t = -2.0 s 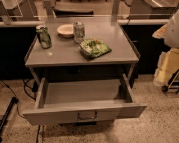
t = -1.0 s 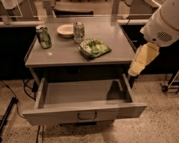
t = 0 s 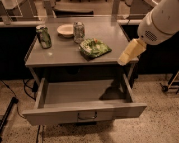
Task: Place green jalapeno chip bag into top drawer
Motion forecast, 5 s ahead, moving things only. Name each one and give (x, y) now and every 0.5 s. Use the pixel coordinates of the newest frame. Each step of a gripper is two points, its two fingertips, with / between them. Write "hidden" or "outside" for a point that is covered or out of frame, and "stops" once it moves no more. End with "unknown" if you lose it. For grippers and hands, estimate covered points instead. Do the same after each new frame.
robot gripper with yellow fingers: (120, 63)/(141, 30) (117, 53)/(138, 25) (115, 39)/(138, 19) (114, 34)/(139, 17) (113, 34)/(138, 17) (109, 38)/(135, 19) (102, 42)/(128, 22) (89, 49)/(115, 20) (81, 50)/(108, 22) (76, 50)/(104, 26) (76, 52)/(103, 27)

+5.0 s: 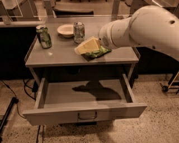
green jalapeno chip bag: (95, 48) (95, 48) (95, 48) (95, 48) (95, 48) (95, 48) (95, 48) (94, 48) (92, 47) (84, 46) (82, 45)
robot gripper with yellow fingers: (76, 52)/(103, 27) (75, 52)/(101, 29) (75, 53)/(98, 32) (76, 53)/(97, 34) (77, 54)/(96, 35) (77, 55)/(96, 36) (76, 56)/(94, 37) (78, 56)/(93, 38) (80, 55)/(91, 40) (82, 51)/(87, 43) (80, 49)/(85, 42)

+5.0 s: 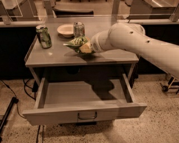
green jalapeno chip bag: (82, 45) (83, 45) (83, 46) (84, 46) (88, 47) (88, 52) (91, 59) (93, 67) (94, 75) (93, 81) (92, 83)
robot gripper with yellow fingers: (80, 49)/(85, 42) (82, 49)/(86, 42) (83, 49)/(88, 43) (84, 51)/(89, 43) (91, 52)/(95, 42) (90, 57)/(93, 47) (94, 64)/(96, 55) (96, 71)/(97, 62) (97, 78)/(98, 70) (96, 83)/(96, 75) (95, 84)/(95, 76)

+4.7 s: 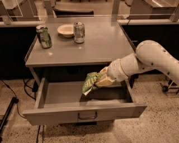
green jalapeno chip bag: (93, 82) (92, 83) (91, 83) (90, 84) (88, 84) (88, 88) (89, 91) (88, 92) (88, 92) (89, 92) (90, 92)
robot gripper with yellow fingers: (95, 84)/(96, 76) (94, 84)/(95, 76) (94, 85)/(94, 77) (93, 85)/(93, 77) (91, 86)/(91, 78) (90, 89)/(91, 81) (90, 92)/(91, 84) (90, 93)/(90, 85) (90, 93)/(90, 85) (92, 99)/(92, 80) (93, 104)/(94, 74)

